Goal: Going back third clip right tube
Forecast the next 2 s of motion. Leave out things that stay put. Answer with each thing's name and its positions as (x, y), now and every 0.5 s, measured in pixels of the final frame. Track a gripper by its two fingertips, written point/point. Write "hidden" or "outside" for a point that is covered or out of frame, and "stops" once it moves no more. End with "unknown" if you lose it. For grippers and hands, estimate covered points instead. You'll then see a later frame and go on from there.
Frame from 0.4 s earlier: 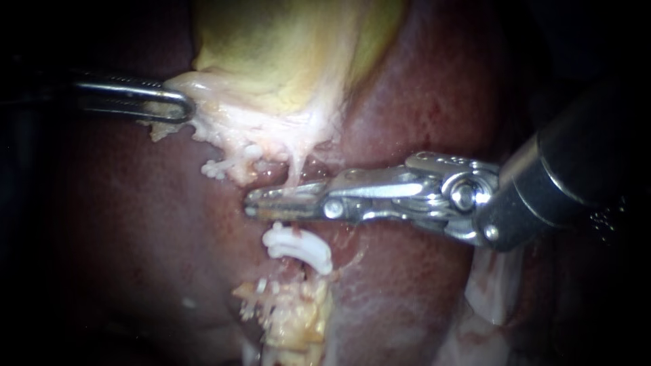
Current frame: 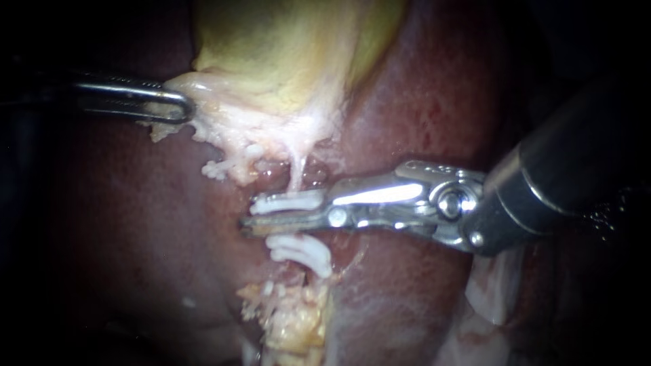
white surgical clip: (287, 203) (304, 183) (303, 181) (312, 181) (322, 182)
left gripper: (193, 105)/(189, 117) (193, 106)/(189, 118) (193, 106)/(189, 118) (207, 114)/(203, 126) (220, 122)/(216, 134)
right gripper: (252, 202)/(241, 224) (278, 182)/(269, 213) (320, 171)/(308, 221) (356, 165)/(348, 224) (391, 160)/(388, 227)

